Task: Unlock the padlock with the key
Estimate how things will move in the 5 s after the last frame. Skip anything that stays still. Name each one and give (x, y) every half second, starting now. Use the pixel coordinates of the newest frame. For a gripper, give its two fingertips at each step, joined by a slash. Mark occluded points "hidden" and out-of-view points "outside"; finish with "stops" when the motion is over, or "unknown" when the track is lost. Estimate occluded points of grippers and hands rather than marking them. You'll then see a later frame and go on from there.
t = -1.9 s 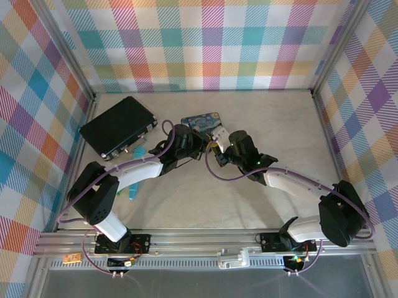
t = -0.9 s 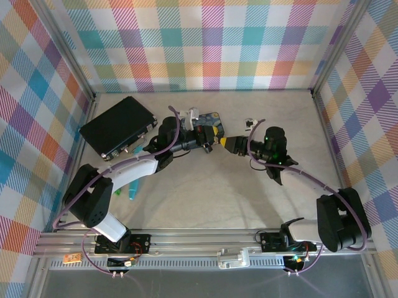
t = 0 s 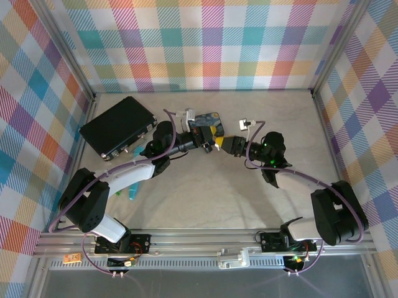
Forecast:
silver keys on a ring: (216, 144) (212, 143) (211, 143) (211, 142) (211, 142) (213, 143) (229, 153) (237, 152) (239, 150) (238, 152) (235, 158)
robot's left gripper: (215, 128)/(215, 128) (214, 127)/(214, 127) (213, 126)/(213, 126) (214, 126)/(214, 126) (214, 127)/(214, 127) (196, 130)/(204, 127) (195, 150)/(206, 146) (198, 149)/(209, 146) (204, 148)/(213, 146) (208, 147)/(212, 146) (209, 147)/(211, 146)
robot's right gripper: (217, 139)/(218, 139) (215, 139)/(215, 138) (213, 137)/(214, 137) (213, 137)/(214, 137) (214, 136)/(214, 136) (215, 141)/(215, 141) (231, 155)/(232, 155) (242, 152)/(242, 152) (242, 151)/(242, 151) (241, 151)/(241, 151) (236, 154)/(236, 154)

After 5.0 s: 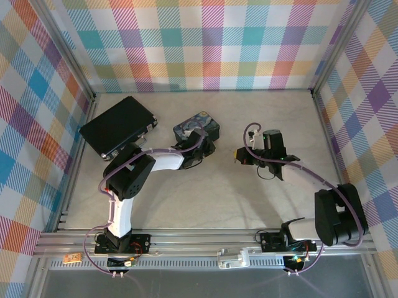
Starry Night tin box: (197, 130) (200, 125) (205, 124) stops
silver keys on a ring: (235, 158) (229, 160) (225, 155) (226, 152) stops
robot's left gripper: (209, 147)/(211, 146) (216, 140)/(217, 138) (220, 137)/(221, 136) stops
robot's right gripper: (236, 154)/(236, 154) (230, 156)/(230, 157) (227, 153)/(227, 153) (227, 147)/(227, 147) stops

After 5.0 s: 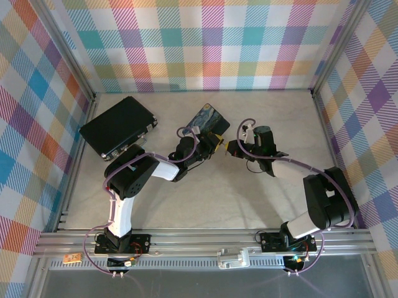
Starry Night tin box: (206, 125) (204, 124) (204, 124) (206, 124) (206, 121) (206, 120) (205, 123) (205, 133) stops
small black padlock: (218, 137) (216, 135) (216, 135) (216, 133) (215, 130) (215, 130) (216, 135) (211, 153) (210, 155) hidden hidden
silver keys on a ring: (225, 149) (224, 145) (221, 142) (221, 140) (220, 137) (220, 137) (223, 145) (217, 159) (215, 160) hidden hidden
robot's left gripper: (221, 140)/(221, 139) (220, 137)/(220, 136) (220, 137)/(220, 136) (220, 137)/(220, 136) (218, 132)/(218, 131) (218, 132)/(219, 131) (218, 139)/(219, 138) (213, 154)/(214, 153) (202, 154)/(214, 149) (177, 150)/(187, 141) (172, 147)/(182, 137)
robot's right gripper: (227, 145)/(227, 145) (225, 141)/(225, 141) (223, 140)/(223, 140) (223, 140)/(224, 140) (220, 136)/(220, 136) (221, 135)/(220, 138) (227, 139)/(232, 146) (236, 152)/(246, 157) (230, 152)/(241, 154) (204, 158)/(215, 153) (210, 161)/(215, 157)

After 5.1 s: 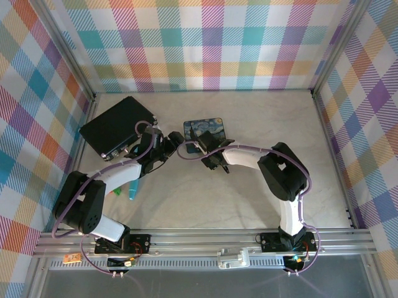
small black padlock: hidden hidden hidden (201, 156) (201, 156) (201, 156) (201, 155) (199, 155) (197, 153) (193, 148) (188, 156)
silver keys on a ring: hidden hidden hidden (205, 163) (205, 163) (205, 163) (205, 162) (204, 160) (202, 158) (197, 154) (193, 162)
robot's left gripper: (172, 148)/(182, 138) (179, 147)/(186, 139) (193, 152)/(196, 148) (197, 154)/(198, 152) (198, 153)/(198, 152) (198, 152)/(198, 152) (198, 151)/(198, 151) (195, 150)/(196, 150) (190, 150)/(190, 150) (187, 145)/(187, 145) (184, 150)/(184, 150)
robot's right gripper: (211, 161)/(215, 158) (208, 159)/(209, 158) (206, 160)/(206, 159) (204, 161)/(205, 161) (204, 161)/(204, 160) (204, 154)/(215, 149) (213, 133)/(229, 137) (214, 135)/(228, 141) (218, 137)/(231, 144) (221, 135)/(233, 143) (230, 129)/(246, 133)

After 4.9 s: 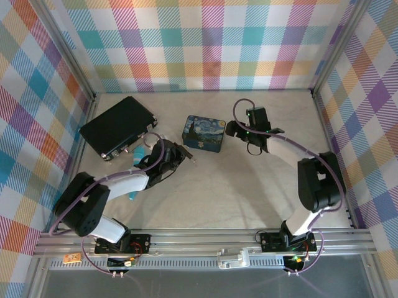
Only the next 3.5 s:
small black padlock: (188, 155) (188, 166) (188, 178) (188, 183) stops
silver keys on a ring: (193, 160) (190, 173) (186, 186) (185, 191) stops
light blue toy microphone: (136, 173) (136, 173) (136, 173) (136, 172) (137, 172) (137, 172) (141, 173) (147, 173)
robot's left gripper: (184, 150)/(184, 150) (182, 171)/(182, 171) (170, 178)/(185, 173) (128, 147)/(151, 138) (112, 159)/(134, 153) (117, 155)/(138, 149) (122, 147)/(143, 143) (122, 147)/(143, 143)
robot's right gripper: (229, 129)/(245, 135) (239, 142)/(260, 145) (253, 140)/(275, 144) (267, 147)/(288, 150) (266, 145)/(287, 147) (267, 141)/(288, 143) stops

